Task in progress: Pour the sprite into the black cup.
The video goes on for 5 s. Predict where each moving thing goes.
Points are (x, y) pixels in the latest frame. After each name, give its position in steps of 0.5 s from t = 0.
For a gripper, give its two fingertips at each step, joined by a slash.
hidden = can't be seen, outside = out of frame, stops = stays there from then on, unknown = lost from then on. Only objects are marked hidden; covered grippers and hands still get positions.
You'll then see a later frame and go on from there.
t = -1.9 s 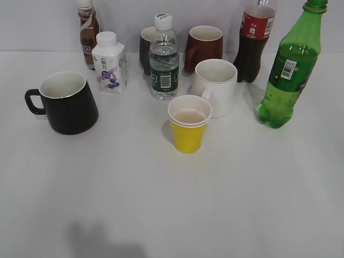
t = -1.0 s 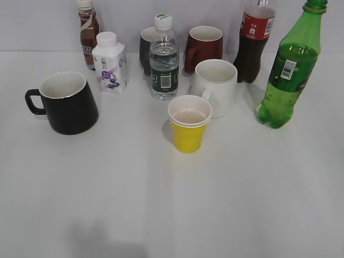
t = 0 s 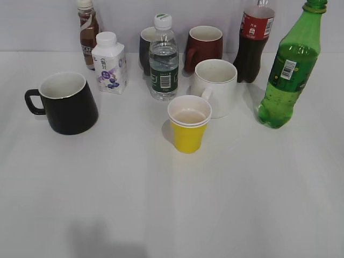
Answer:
black mug: (66, 103) (66, 103) (66, 103) (65, 96) (63, 82) (60, 68) (58, 61) (56, 56) (55, 56) (57, 57) (93, 75)
green Sprite bottle: (291, 68) (291, 68) (291, 68) (291, 68) (291, 68) (291, 68) (291, 68) (291, 68) (292, 66) (291, 64) (272, 61)
robot's left gripper: outside outside (15, 125)/(27, 127) (25, 98)/(37, 100) (44, 81)/(46, 81) (35, 58)/(37, 58) (24, 41)/(26, 42) (21, 36)/(24, 37) (20, 34)/(22, 34) (22, 34)/(25, 35) (61, 47)/(63, 48)
robot's right gripper: outside outside outside outside outside outside outside outside (307, 77)/(342, 73) (274, 67)/(305, 63) (256, 71)/(276, 60)

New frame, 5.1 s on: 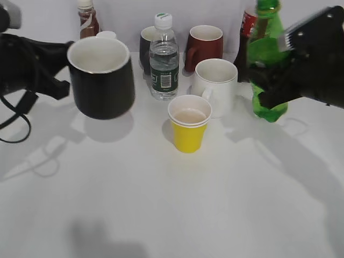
black mug: (99, 77) (118, 102) (139, 105) (151, 112) (154, 115) (154, 115) (154, 116) (154, 116) (153, 117) (143, 108) (129, 95)
green Sprite bottle: (268, 61) (244, 35) (238, 36) (223, 47) (220, 47) (219, 43) (219, 39) (219, 36) (218, 34) (231, 33) (249, 32)
robot's left gripper: (70, 51)/(72, 52) (90, 72)/(92, 73) (110, 73)/(113, 74) (123, 77)/(125, 79) (126, 80)/(128, 81) (126, 80)/(128, 82) (126, 80)/(128, 82) (126, 81)/(128, 82) (126, 81)/(128, 83) (126, 82)/(128, 84) (107, 72)/(110, 73)
robot's right gripper: (250, 70)/(269, 56) (229, 46)/(245, 24) (228, 46)/(238, 19) (214, 56)/(217, 27) (215, 54)/(213, 24) (213, 43)/(210, 14) (213, 39)/(209, 9) (212, 36)/(209, 6) (212, 35)/(208, 5) (215, 38)/(216, 8) (229, 37)/(249, 20)

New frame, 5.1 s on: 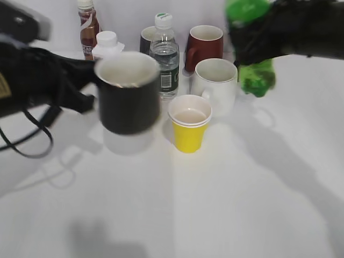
black mug: (126, 92) (69, 77) (67, 85) (57, 94) (56, 101) stops
green Sprite bottle: (252, 32) (286, 53) (286, 53) (284, 52) (283, 52) (284, 52) (297, 66) (300, 72) (300, 73) (297, 75) (297, 75)
robot's left gripper: (92, 65)/(94, 66) (34, 64)/(37, 64) (32, 75)/(35, 76) (19, 83)/(21, 83) (20, 92)/(25, 93) (15, 101)/(28, 102) outside/(14, 97) outside/(13, 87) outside/(0, 74) outside outside
robot's right gripper: (241, 33)/(263, 20) (274, 50)/(298, 46) (272, 51)/(296, 46) (270, 49)/(293, 44) (270, 48)/(293, 44) (270, 48)/(293, 44) (286, 59)/(311, 57) (286, 74)/(311, 71) (282, 68)/(319, 64) outside outside

